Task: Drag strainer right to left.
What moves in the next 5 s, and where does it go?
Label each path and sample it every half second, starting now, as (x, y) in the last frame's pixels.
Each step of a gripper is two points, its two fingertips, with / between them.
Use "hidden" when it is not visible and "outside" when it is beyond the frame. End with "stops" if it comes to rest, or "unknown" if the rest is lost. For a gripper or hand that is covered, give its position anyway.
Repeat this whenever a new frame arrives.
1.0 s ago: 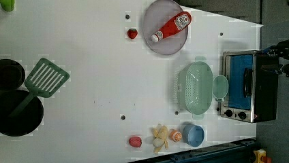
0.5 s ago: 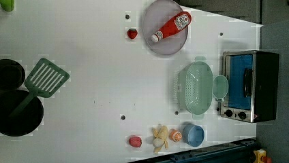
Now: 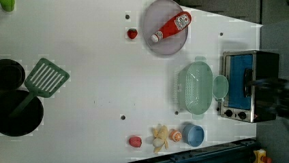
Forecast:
green oval strainer: (195, 88) (195, 88) (194, 88) (193, 87) (189, 87) (182, 87) (169, 84) (160, 83) (153, 83) (143, 80) (130, 82)
black robot gripper: (247, 83)/(254, 103) (200, 91)/(207, 110) (191, 80)/(195, 98) (185, 79)/(188, 96) (179, 81)/(181, 98) (173, 81)/(174, 98) (159, 79)/(161, 96) (149, 77)/(151, 95) (142, 76)/(143, 94) (131, 73)/(133, 91) (117, 74)/(117, 92)

